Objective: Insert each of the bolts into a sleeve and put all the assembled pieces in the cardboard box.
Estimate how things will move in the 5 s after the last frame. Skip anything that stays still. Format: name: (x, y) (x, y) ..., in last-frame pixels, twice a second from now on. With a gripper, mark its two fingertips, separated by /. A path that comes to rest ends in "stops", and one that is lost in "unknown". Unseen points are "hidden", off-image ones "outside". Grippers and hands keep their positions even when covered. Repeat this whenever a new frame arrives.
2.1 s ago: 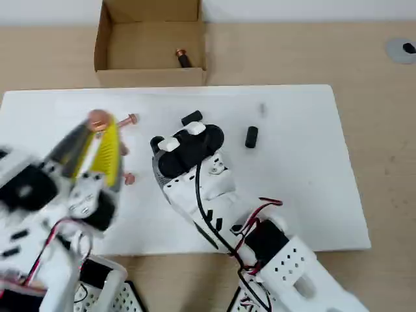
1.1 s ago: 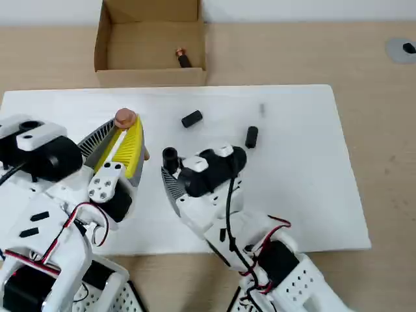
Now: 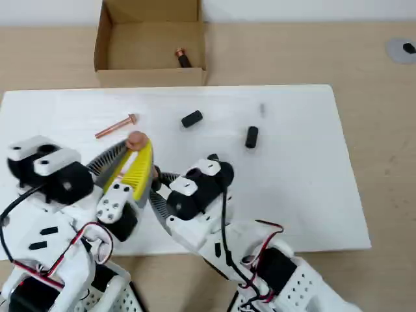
copper bolt: (146, 156) (150, 161) (149, 160) (149, 159) (156, 182) (159, 184) hidden hidden hidden hidden (172, 62)
left gripper: (129, 141)/(147, 140) (133, 143)/(152, 144) (133, 142)/(151, 143) (133, 141)/(150, 142) (139, 156)/(162, 161) (117, 169)/(147, 174) (66, 151)/(84, 149) (42, 161)/(59, 158) (36, 165)/(56, 160) (41, 167)/(63, 162) (41, 169)/(64, 165)
right gripper: (150, 189)/(162, 174) (151, 192)/(163, 175) (151, 192)/(163, 175) (150, 193)/(162, 175) (152, 193)/(164, 175) (151, 192)/(165, 178) (139, 111)/(153, 99) (144, 55)/(157, 47) (160, 51)/(173, 45) (167, 64)/(180, 59) (168, 67)/(183, 61)

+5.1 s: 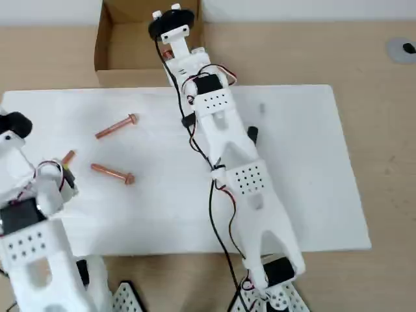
copper bolt: (60, 169) (60, 169) (60, 169) (60, 169) (60, 169) (46, 150) (23, 148) (5, 164) (17, 167) (32, 171) (33, 166)
left gripper: (40, 170)/(64, 166) (32, 173)/(49, 174) (39, 171)/(54, 174) (45, 169)/(58, 174) (51, 166)/(62, 174) (41, 148)/(54, 154) (21, 145)/(30, 146) (3, 163)/(6, 155) (14, 171)/(21, 162) (32, 175)/(38, 164) (32, 170)/(32, 158)

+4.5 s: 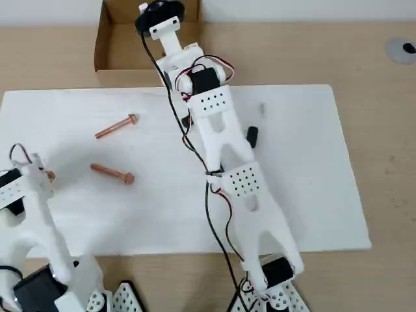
copper bolt: (32, 171) (33, 166) (33, 164) (32, 165) (32, 168) (32, 168) (33, 170) (34, 172) (32, 167) (31, 150) (29, 132)
left gripper: (32, 175)/(38, 164) (32, 170)/(32, 158) (33, 166)/(34, 151) (38, 161)/(47, 144) (36, 156)/(46, 159) (36, 156)/(49, 167) (38, 158)/(52, 173) (41, 160)/(51, 171) (37, 154)/(47, 161) (30, 138)/(41, 142) (22, 123)/(34, 124)
right gripper: (165, 70)/(185, 62) (165, 70)/(185, 62) (165, 71)/(185, 63) (166, 73)/(186, 66) (183, 73)/(204, 66) (194, 70)/(215, 65) (195, 70)/(215, 65) (195, 70)/(216, 65) (193, 77)/(214, 71) (189, 92)/(211, 86) (184, 108)/(207, 101)

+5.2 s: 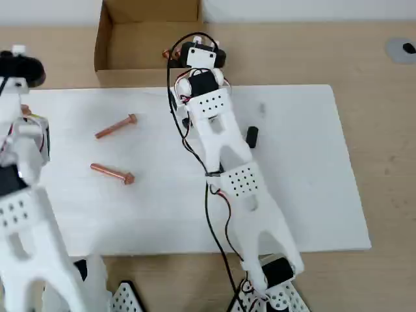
copper bolt: (28, 125) hidden hidden hidden hidden hidden (38, 146) (27, 130) (46, 113) (77, 103) (102, 103)
black sleeve: (192, 118) (190, 118) (185, 119) hidden hidden hidden hidden hidden (194, 68) (184, 105) (170, 134)
left gripper: (20, 117)/(32, 116) (21, 127)/(34, 126) (21, 128)/(34, 127) (23, 130)/(35, 128) (24, 132)/(36, 131) (24, 134)/(37, 133) (25, 136)/(37, 134) (8, 117)/(20, 114) (23, 100)/(37, 96) (56, 92)/(72, 87) (80, 93)/(97, 87)
right gripper: (182, 114)/(205, 107) (183, 120)/(206, 113) (181, 120)/(203, 113) (176, 120)/(194, 114) (173, 121)/(188, 115) (174, 117)/(189, 111) (182, 94)/(197, 90) (193, 45)/(211, 39) (191, 58)/(211, 46) (179, 115)/(196, 103) (166, 143)/(180, 131)

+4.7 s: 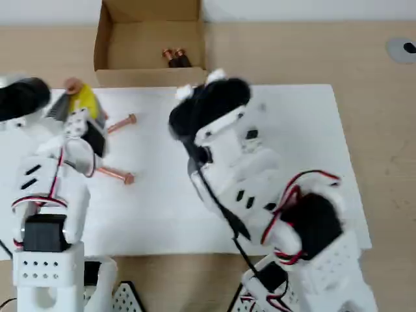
copper bolt: (88, 100) (110, 105) (124, 108) (107, 110) (113, 118) (122, 118) (129, 113) (129, 115) (134, 114) (133, 116) (133, 118)
black sleeve: (178, 130) (164, 137) (151, 142) (143, 142) stops
left gripper: (67, 90)/(84, 85) (88, 94)/(106, 89) (100, 97)/(119, 92) (81, 99)/(103, 93) (88, 105)/(110, 100) (100, 103)/(120, 99) (108, 95)/(127, 91) (108, 96)/(127, 93) (115, 95)/(134, 93) (114, 97)/(133, 95) (113, 99)/(133, 97)
right gripper: (174, 138)/(188, 127) (161, 146)/(174, 134) (148, 152)/(161, 139) (141, 151)/(153, 138) stops

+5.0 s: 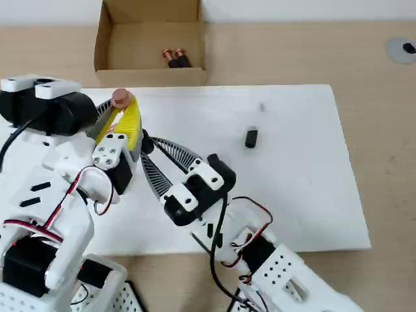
copper bolt: (133, 118) (130, 122) (127, 125) (123, 130) (118, 136) (122, 143) (129, 151) (141, 99) (154, 46) hidden hidden
black sleeve: (146, 142) (145, 142) (145, 143) (143, 145) (139, 148) (134, 154) (133, 157) hidden hidden hidden hidden
left gripper: (113, 99)/(133, 97) (108, 103)/(135, 100) (102, 106)/(138, 104) (102, 107)/(132, 106) (105, 106)/(119, 107) (116, 107)/(124, 109) (101, 99)/(144, 98) (88, 118)/(116, 117) (75, 137)/(88, 137) (76, 146)/(86, 147) (80, 154)/(90, 154)
right gripper: (141, 151)/(154, 138) (141, 152)/(154, 139) (141, 152)/(153, 139) (139, 154)/(151, 141) (136, 158)/(148, 144) (132, 164)/(142, 150) (130, 165)/(140, 151) (141, 114)/(152, 102) (151, 63)/(164, 54) (162, 59)/(175, 52) (170, 65)/(183, 60)

